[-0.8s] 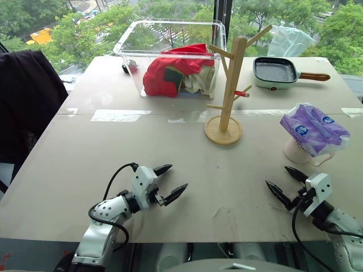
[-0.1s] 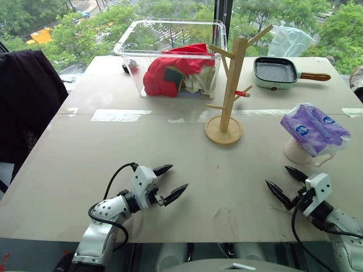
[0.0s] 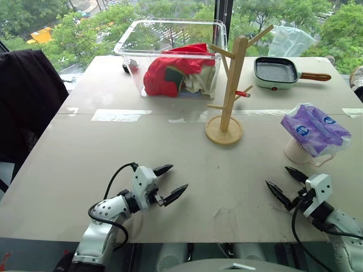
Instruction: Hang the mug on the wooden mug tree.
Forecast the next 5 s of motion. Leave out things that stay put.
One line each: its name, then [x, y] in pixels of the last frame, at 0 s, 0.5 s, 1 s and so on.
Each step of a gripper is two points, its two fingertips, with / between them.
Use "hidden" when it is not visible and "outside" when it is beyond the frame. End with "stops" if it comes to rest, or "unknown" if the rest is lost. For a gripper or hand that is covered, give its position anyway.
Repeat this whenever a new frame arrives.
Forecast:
purple tissue pack: [315, 130] [319, 131] [320, 131] [322, 129] [348, 124] hidden [361, 177] [361, 172] [361, 169] hidden hidden
pale pink HOME mug: [313, 146] [313, 146] [313, 146] [313, 146] [313, 146] [313, 146] [313, 146] [313, 146] [313, 146] [308, 151] [286, 134]
left gripper: [173, 165]/[188, 184] [199, 152]/[210, 180] [215, 145]/[223, 178] [219, 142]/[227, 176] [226, 139]/[235, 175] [240, 145]/[246, 182] [243, 147]/[247, 184] [236, 142]/[244, 176] [230, 138]/[240, 168] [228, 137]/[238, 167] [210, 130]/[225, 154]
right gripper: [265, 180]/[285, 167] [276, 162]/[303, 142] [297, 155]/[325, 134] [316, 150]/[329, 139] [349, 145]/[354, 140] outside [332, 193]/[362, 185] [320, 175]/[351, 173] [314, 165]/[342, 165] [316, 162]/[329, 161] [300, 133]/[304, 129]

